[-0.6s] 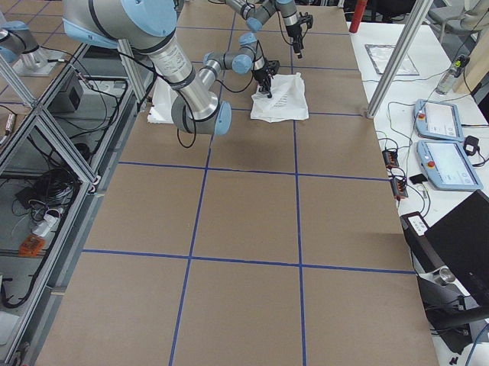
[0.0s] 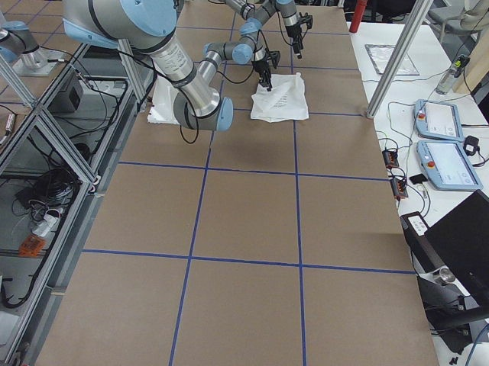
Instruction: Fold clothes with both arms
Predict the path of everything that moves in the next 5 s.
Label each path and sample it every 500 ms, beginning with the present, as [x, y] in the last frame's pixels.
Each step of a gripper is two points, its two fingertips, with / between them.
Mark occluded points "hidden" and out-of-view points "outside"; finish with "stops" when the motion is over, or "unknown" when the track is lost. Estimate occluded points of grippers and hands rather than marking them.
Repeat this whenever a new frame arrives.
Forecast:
robot's left gripper: [302, 51]/[300, 59] [303, 49]/[301, 58] [305, 45]/[302, 54] [305, 44]/[303, 53] [306, 43]/[303, 52] [306, 43]/[303, 52] [306, 43]/[303, 52] [305, 43]/[303, 52] [305, 43]/[302, 52] [305, 43]/[302, 52] [301, 39]/[297, 48]
robot's right gripper: [271, 90]/[270, 90] [266, 83]/[267, 90] [268, 76]/[271, 84] [262, 85]/[270, 89] [257, 90]/[265, 93] [256, 94]/[264, 96] [264, 95]/[265, 95] [280, 94]/[281, 94] [293, 99]/[295, 99] [299, 97]/[308, 101] [306, 91]/[316, 98]

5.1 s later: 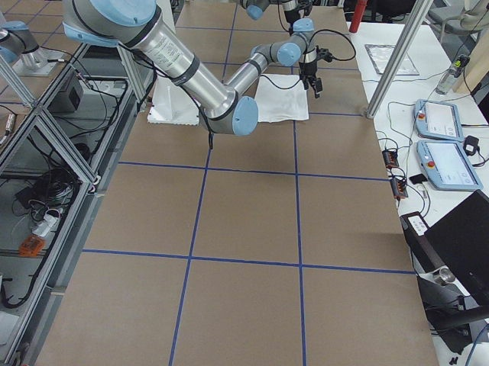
robot's left gripper: [300, 38]/[297, 46] [297, 10]/[292, 19] outside/[288, 4] outside/[276, 2] outside/[272, 1] outside outside stops
robot's right gripper: [306, 90]/[316, 98] [307, 104]/[316, 116] [293, 161]/[305, 175] [279, 207]/[288, 228] [253, 238]/[258, 262] [253, 242]/[258, 267] [257, 233]/[261, 258] [254, 234]/[258, 260] [252, 236]/[256, 262] [250, 238]/[253, 264] [249, 239]/[252, 266]

